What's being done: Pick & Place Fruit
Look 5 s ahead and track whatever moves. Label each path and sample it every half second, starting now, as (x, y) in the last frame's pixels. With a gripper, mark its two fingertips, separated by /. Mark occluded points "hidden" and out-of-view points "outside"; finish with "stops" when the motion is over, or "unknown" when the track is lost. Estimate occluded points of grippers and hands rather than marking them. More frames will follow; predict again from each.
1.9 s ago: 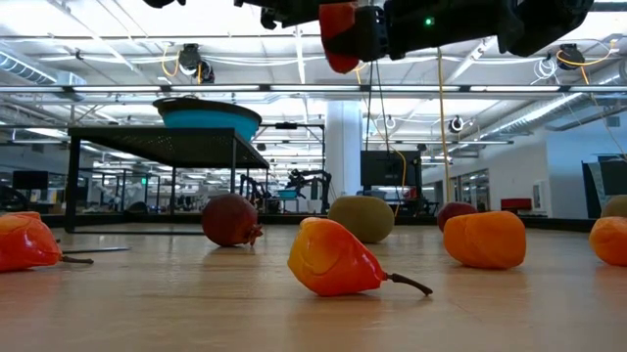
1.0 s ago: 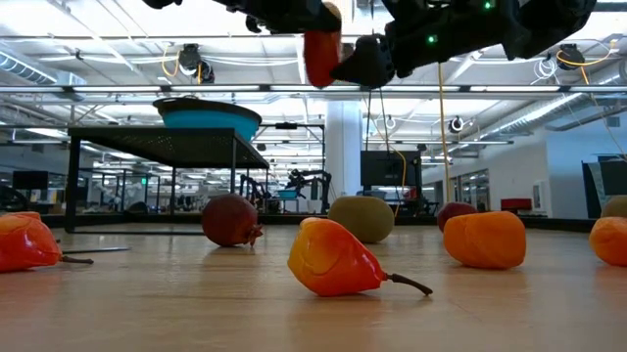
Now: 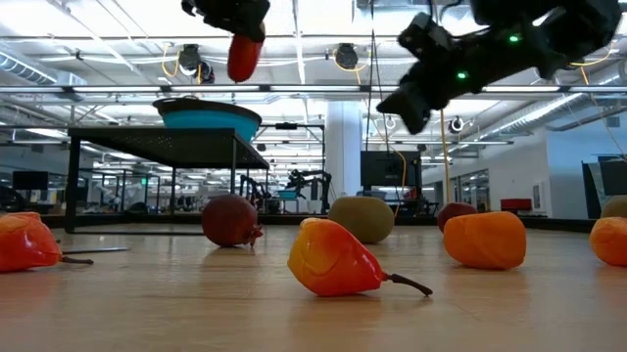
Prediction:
red-orange mango: (246, 50) (241, 65) (234, 71) (223, 78) (219, 97) (215, 96) (212, 110) hidden hidden hidden hidden
robot's left gripper: (249, 34)/(263, 39) (246, 50)/(259, 53) (239, 58)/(251, 59) (222, 76)/(234, 74) (222, 102)/(235, 98) (215, 95)/(228, 88) (217, 113)/(230, 106) (211, 121)/(225, 113) stops
robot's right gripper: (380, 108)/(380, 107) (430, 74)/(430, 74) (475, 70)/(475, 70) (477, 77)/(477, 77) stops

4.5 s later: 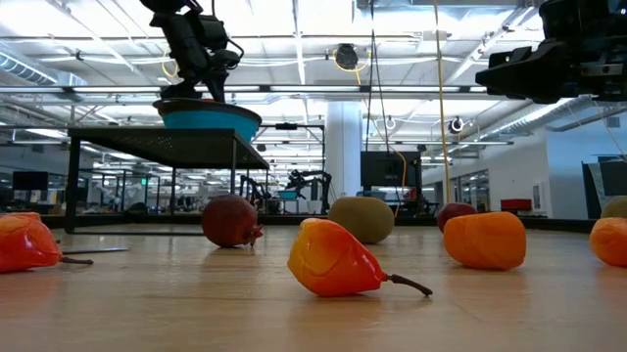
robot's left gripper: (209, 121)/(223, 112) (208, 121)/(223, 112) (207, 122)/(225, 111) (225, 85)/(235, 78) (245, 62)/(245, 61) (253, 65)/(253, 64) (221, 65)/(221, 64) (185, 55)/(185, 55) (170, 56)/(170, 56) stops
robot's right gripper: (477, 77)/(477, 77) (477, 77)/(477, 77) (477, 77)/(477, 77) (475, 64)/(475, 64) (475, 65)/(475, 65) (477, 74)/(476, 74) (477, 78)/(477, 78) (463, 83)/(463, 83) (441, 116)/(440, 116) (452, 162)/(448, 161) (466, 169)/(439, 160)

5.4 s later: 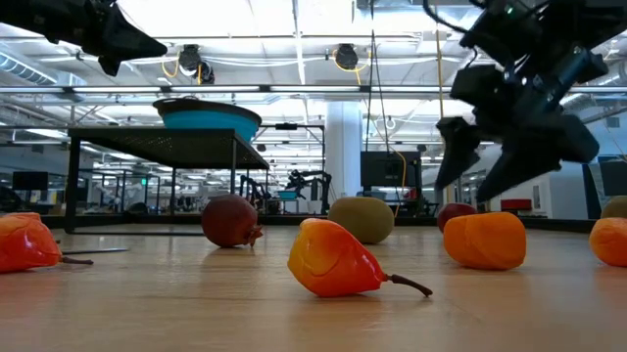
dark red plum: (458, 220) (456, 220) (457, 220) (445, 210) (419, 171) (387, 99) (381, 59) (382, 42) (382, 39) (402, 16) (404, 19)
robot's left gripper: (169, 52)/(169, 52) (169, 52)/(169, 52) (169, 52)/(169, 52) (169, 53)/(169, 52) (167, 46)/(166, 43) (169, 50)/(167, 44) (178, 69)/(177, 62) (180, 67)/(178, 61) (182, 62)/(180, 57) stops
robot's right gripper: (472, 198)/(437, 187) (468, 239)/(435, 219) (468, 238)/(436, 221) (460, 233)/(439, 223) (413, 193)/(400, 184) (374, 96)/(366, 86) (372, 74)/(365, 48) (371, 55)/(366, 27) (371, 50)/(365, 30) (399, 13)/(376, 17) outside

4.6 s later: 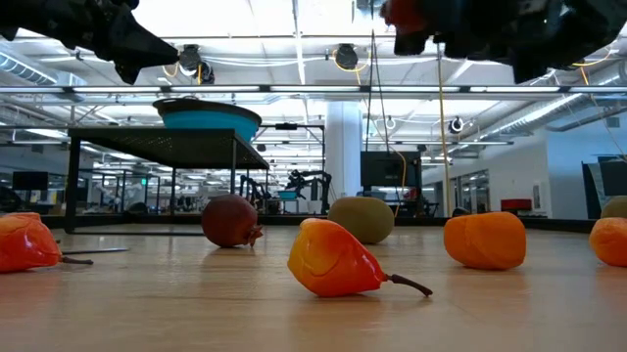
dark red plum: (407, 10) (404, 22) (401, 34) (400, 41) hidden hidden (340, 2) stops
robot's left gripper: (181, 60)/(179, 55) (180, 58)/(178, 53) (181, 56)/(179, 50) (206, 48)/(203, 41) (249, 26)/(246, 18) (268, 23)/outside (313, 22)/outside (341, 16)/outside (341, 10)/outside (359, 10)/outside (361, 10)/outside
robot's right gripper: outside/(386, 4) outside outside (370, 61)/(360, 58) (363, 17)/(364, 6) outside outside (331, 4)/outside outside outside outside

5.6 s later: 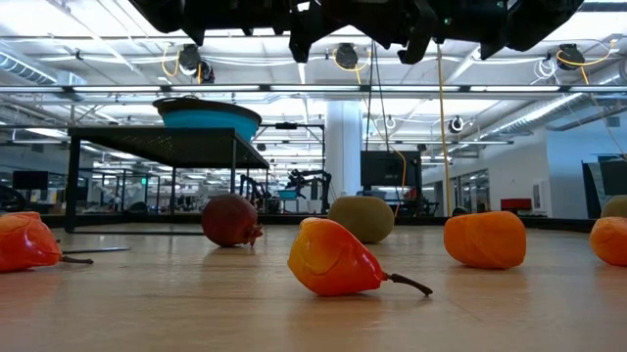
dark red plum: (342, 6) (333, 42) (311, 51) (284, 57) (256, 64) (230, 74) (217, 94) (213, 101) (214, 100) hidden hidden
robot's left gripper: (360, 10)/outside (352, 53)/(354, 32) (327, 70)/(332, 54) (290, 51)/(297, 40) (259, 68)/(270, 64) (234, 82)/(247, 83) (217, 104)/(230, 104) (217, 112)/(230, 109) (214, 108)/(227, 105) (213, 127)/(226, 124) (207, 134)/(221, 132)
robot's right gripper: (332, 3)/outside (333, 54)/(330, 33) (350, 101)/(348, 78) (382, 96)/(381, 88) (424, 58)/(424, 58) (467, 27)/(467, 27) (469, 32)/(468, 32) stops

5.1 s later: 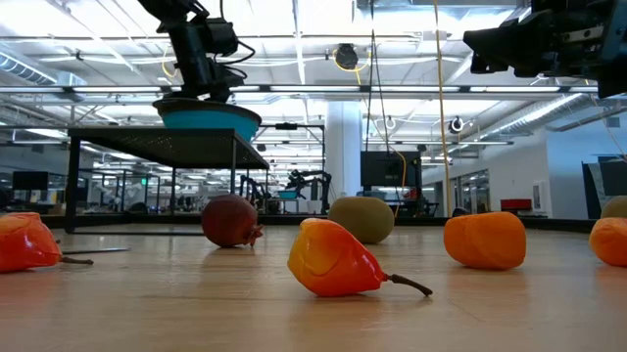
robot's left gripper: (206, 134)/(220, 132) (201, 136)/(215, 133) (203, 135)/(218, 132) (204, 135)/(219, 132) (202, 137)/(220, 133) (209, 107)/(225, 101) (229, 72)/(234, 67) (257, 26)/(258, 25) (257, 40)/(257, 39) (250, 78)/(250, 77) (244, 138)/(244, 137)

